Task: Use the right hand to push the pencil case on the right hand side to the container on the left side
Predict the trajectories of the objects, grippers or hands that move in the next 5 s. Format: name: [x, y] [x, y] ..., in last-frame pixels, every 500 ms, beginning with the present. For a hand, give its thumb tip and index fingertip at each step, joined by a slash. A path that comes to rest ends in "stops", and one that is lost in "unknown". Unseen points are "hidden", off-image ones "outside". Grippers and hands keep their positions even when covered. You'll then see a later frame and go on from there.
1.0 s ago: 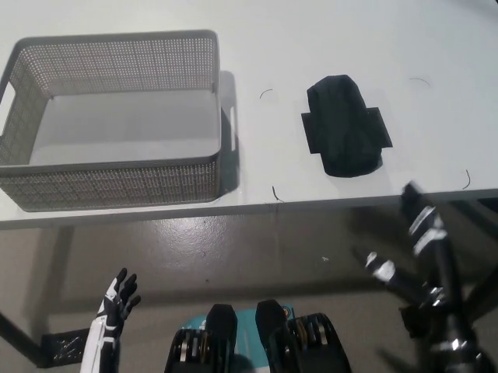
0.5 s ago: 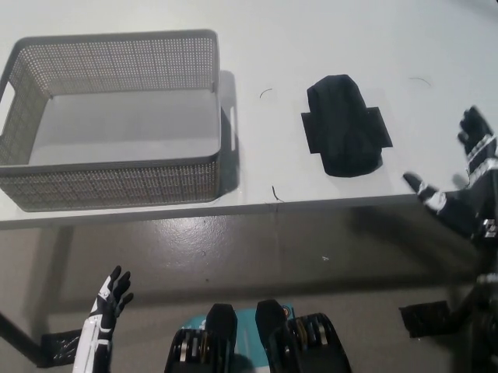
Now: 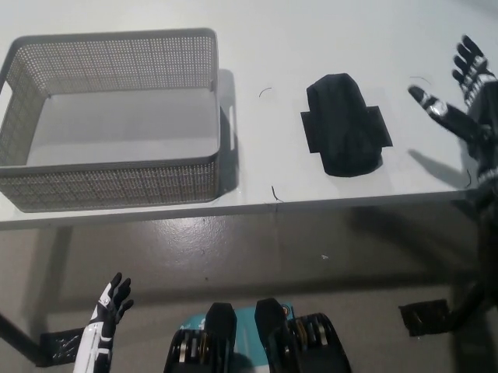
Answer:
black pencil case: [344, 127] [344, 127] [344, 127] [326, 129] [295, 134] [253, 140] [239, 142] [257, 137] stops
left robot hand: [111, 301]/[120, 273] [117, 305]/[125, 277] [118, 309]/[127, 281] [117, 305]/[126, 277] [118, 301]/[127, 273] [119, 293]/[128, 265] [119, 288]/[128, 260] [118, 288]/[127, 260] [119, 289]/[128, 261] [119, 288]/[128, 260] [116, 262]/[126, 234]
right robot hand: [410, 89]/[465, 36] [384, 58]/[423, 33] [357, 83]/[389, 68] [331, 99]/[360, 82] [297, 107]/[323, 90] [249, 113]/[276, 97] [234, 114]/[260, 100] [276, 78]/[306, 57] [356, 128]/[395, 94] [426, 268]/[457, 205] [370, 303]/[409, 226]

